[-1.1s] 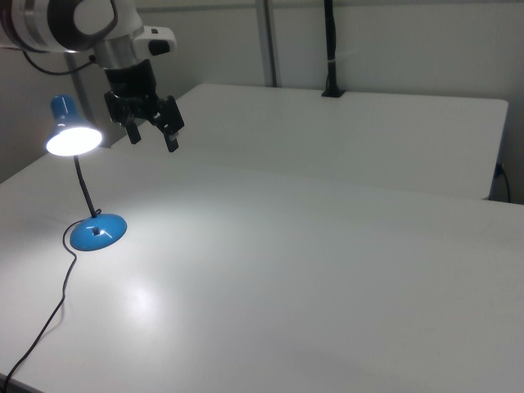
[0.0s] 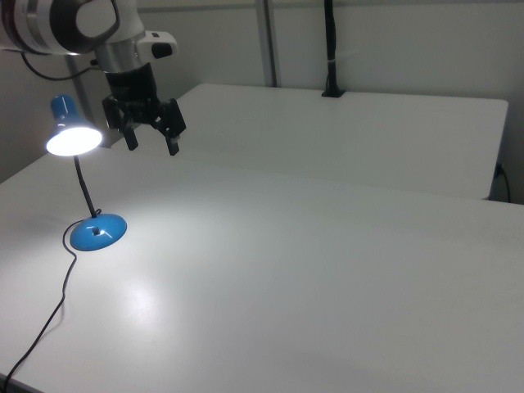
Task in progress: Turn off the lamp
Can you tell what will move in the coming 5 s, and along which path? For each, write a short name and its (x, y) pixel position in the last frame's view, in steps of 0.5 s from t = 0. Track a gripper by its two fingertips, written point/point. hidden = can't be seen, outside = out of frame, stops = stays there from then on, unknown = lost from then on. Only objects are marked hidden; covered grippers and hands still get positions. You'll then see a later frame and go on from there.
gripper: (174, 153)/(137, 148) (167, 172)/(125, 173) (119, 201)/(107, 198) (98, 214)/(98, 214) (98, 218)/(98, 218) (98, 226)/(98, 226) (98, 232)/(97, 232) (103, 223)/(102, 223) (104, 226)/(104, 226) (106, 229)/(106, 229) (106, 230)/(106, 230)

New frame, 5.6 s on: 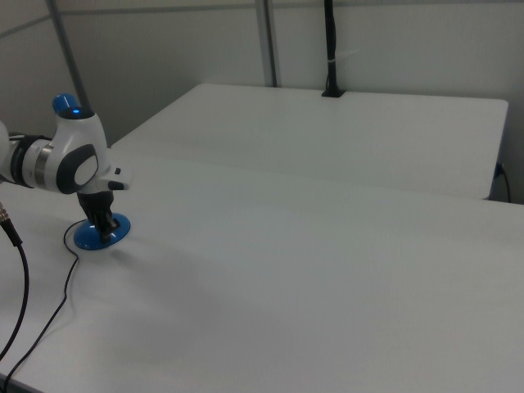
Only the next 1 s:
gripper: (106, 240)/(106, 240) (110, 232)/(107, 230) (129, 218)/(104, 209)

